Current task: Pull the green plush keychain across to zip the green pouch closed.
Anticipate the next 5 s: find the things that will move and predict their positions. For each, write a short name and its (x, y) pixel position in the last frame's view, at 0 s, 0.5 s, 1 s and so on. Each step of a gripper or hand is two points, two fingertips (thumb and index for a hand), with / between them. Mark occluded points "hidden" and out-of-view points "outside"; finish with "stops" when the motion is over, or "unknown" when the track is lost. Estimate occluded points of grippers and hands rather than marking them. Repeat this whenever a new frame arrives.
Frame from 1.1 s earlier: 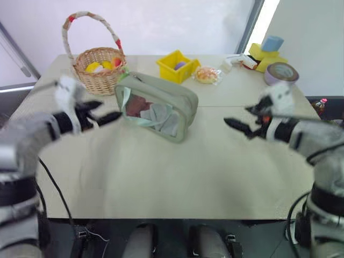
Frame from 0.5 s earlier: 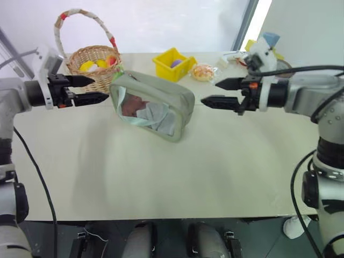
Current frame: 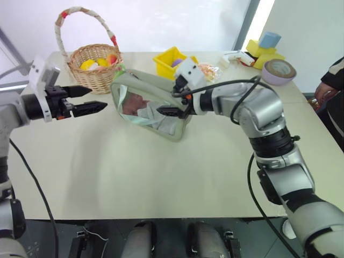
green zip pouch: (153, 105) (156, 106) (161, 109) (167, 111) (166, 112) (166, 113) (165, 113) stops
green plush keychain: (120, 73) (121, 77) (123, 84) (125, 90) (124, 90) (124, 89) (143, 88) (160, 90) stops
left gripper: (108, 104)/(92, 90) (105, 106)/(89, 93) (103, 104)/(86, 92) (101, 103)/(84, 91) (112, 96)/(101, 88) (122, 90)/(119, 87) (139, 89)/(133, 81) (141, 92)/(130, 75) (128, 97)/(118, 81) (132, 104)/(128, 99) (133, 104)/(129, 99)
right gripper: (156, 110)/(171, 93) (167, 110)/(178, 94) (181, 110)/(187, 95) (196, 111)/(196, 96) (191, 118)/(193, 106) (189, 118)/(192, 112) (187, 114)/(191, 109) (186, 111)/(189, 105) (185, 111)/(188, 103) (183, 113)/(185, 101) (146, 97)/(148, 83)
human hand: (320, 102)/(315, 107) (322, 101)/(318, 106) (325, 99)/(321, 103) (327, 97)/(324, 101) (323, 104)/(323, 110) (329, 109)/(333, 116) (321, 107)/(324, 113) (326, 109)/(328, 117) (326, 109)/(328, 116) (314, 102)/(315, 108) (333, 111)/(337, 120)

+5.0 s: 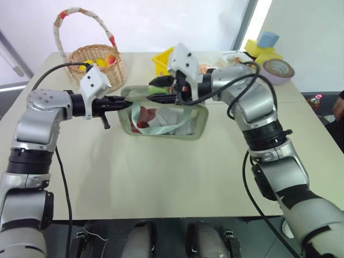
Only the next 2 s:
green plush keychain: (160, 88) (166, 85) (183, 95) (198, 108) (213, 121)
left gripper: (133, 104)/(129, 99) (134, 103)/(130, 99) (136, 105)/(130, 99) (139, 108)/(130, 98) (141, 111)/(130, 98)
right gripper: (146, 97)/(148, 83) (160, 94)/(163, 87) (177, 100)/(182, 93) (194, 112)/(199, 104) (210, 123)/(216, 114)
human hand: (333, 111)/(337, 120) (327, 108)/(329, 114) (323, 106)/(326, 113) (322, 107)/(325, 114) (320, 108)/(324, 115)

